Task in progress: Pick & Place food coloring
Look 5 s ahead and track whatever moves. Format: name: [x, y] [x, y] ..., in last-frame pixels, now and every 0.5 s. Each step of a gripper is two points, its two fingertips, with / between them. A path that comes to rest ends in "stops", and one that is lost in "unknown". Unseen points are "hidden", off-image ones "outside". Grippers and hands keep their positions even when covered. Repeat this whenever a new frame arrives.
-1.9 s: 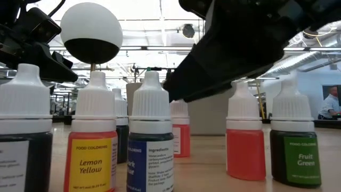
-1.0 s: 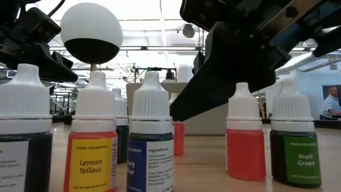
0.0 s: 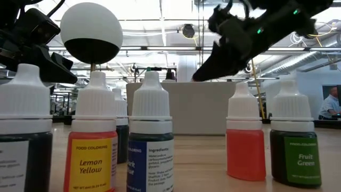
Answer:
robot's left gripper: [76, 81]/[75, 81] [76, 81]/[75, 81] [78, 81]/[76, 81] [81, 96]/[80, 96] [112, 117]/[112, 117] [120, 117]/[119, 117] [121, 115]/[121, 115] [122, 115]/[121, 115] [124, 116]/[124, 117] [126, 138]/[125, 138] [124, 125]/[124, 125]
robot's right gripper: [195, 73]/[196, 74] [193, 97]/[194, 98] [191, 96]/[193, 97] [197, 58]/[199, 60] [232, 64]/[232, 64] [251, 91]/[251, 91] [238, 97]/[238, 97] [225, 94]/[225, 94] [222, 94]/[222, 94] [228, 100]/[228, 100] [232, 99]/[232, 99]

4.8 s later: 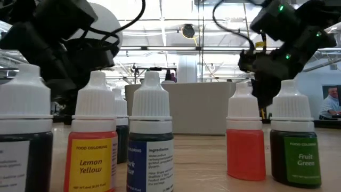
robot's left gripper: [110, 129]/[110, 129] [133, 127]/[132, 127] [123, 133]/[122, 133] [85, 64]/[84, 63] outside outside outside outside outside outside [72, 26]/[71, 26]
robot's right gripper: [242, 106]/[242, 106] [230, 99]/[230, 99] [232, 101]/[232, 101] [247, 98]/[247, 98] [254, 89]/[254, 89] [253, 87]/[253, 87] [252, 75]/[252, 75] [243, 50]/[243, 50] [240, 51]/[240, 51] [239, 46]/[239, 46] [226, 22]/[226, 22]

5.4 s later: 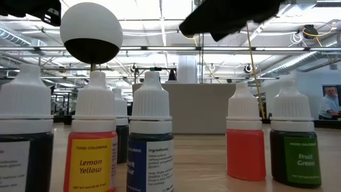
green food coloring bottle: [294, 135] [294, 135] [294, 135] [294, 135] [294, 135] [294, 135] [289, 135] [283, 133] [282, 133] stops
robot's left gripper: outside [70, 13]/[67, 12] [72, 6]/[71, 6] [75, 13]/[74, 13] stops
robot's right gripper: [185, 26]/[185, 26] outside outside outside outside [263, 50]/[251, 58] [264, 90]/[254, 91] [263, 94]/[254, 95] [255, 92]/[248, 95] [257, 136]/[250, 134] [251, 129]/[244, 128]

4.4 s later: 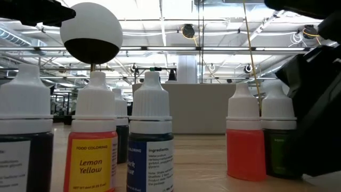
green food coloring bottle: [280, 132] [280, 132] [279, 132] [279, 131] [276, 90] [272, 70] [255, 34] [225, 29] [201, 26] hidden [196, 50]
robot's right gripper: [258, 136]/[251, 134] [252, 129]/[245, 128] [249, 128]/[243, 128] [248, 128]/[244, 128] [245, 91]/[242, 94] [247, 94]/[243, 96] [224, 41]/[222, 47] [200, 54]/[200, 59] [186, 26]/[187, 32] outside [189, 40]/[191, 41]

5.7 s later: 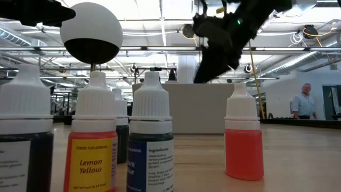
green food coloring bottle: [199, 83] [194, 77] [188, 67] [182, 57] [187, 61] hidden hidden hidden hidden hidden hidden
robot's left gripper: [75, 12]/[72, 11] [76, 9]/[73, 7] outside outside [107, 2]/outside [108, 4]/outside [106, 5]/outside [107, 5]/[95, 0] [106, 7]/[94, 2] [106, 9]/[93, 6] [106, 11]/[93, 7]
robot's right gripper: [196, 77]/[198, 78] [191, 74]/[193, 75] [165, 38]/[167, 40] [164, 33]/[165, 35] [186, 64]/[188, 64] [197, 80]/[199, 80] [195, 83]/[197, 84] [194, 89]/[196, 89] [193, 90]/[195, 91] [192, 93]/[194, 94] [191, 92]/[192, 93]

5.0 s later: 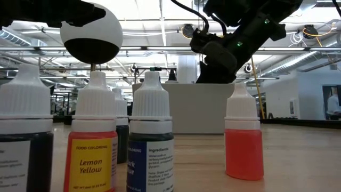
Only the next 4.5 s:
robot's left gripper: [106, 11]/[93, 7] [106, 11]/[93, 7] [106, 10]/[93, 7] [106, 10]/[93, 7] [107, 12]/[95, 10] [107, 18]/[97, 16] [102, 17]/[86, 18] [95, 35]/[94, 35] outside [38, 15]/outside
robot's right gripper: [191, 92]/[192, 93] [191, 93]/[192, 93] [193, 94]/[193, 95] [193, 97]/[194, 99] [195, 54]/[196, 58] outside [268, 9]/[268, 9] [281, 15]/[281, 15] [281, 22]/[281, 22] [283, 17]/[283, 17]

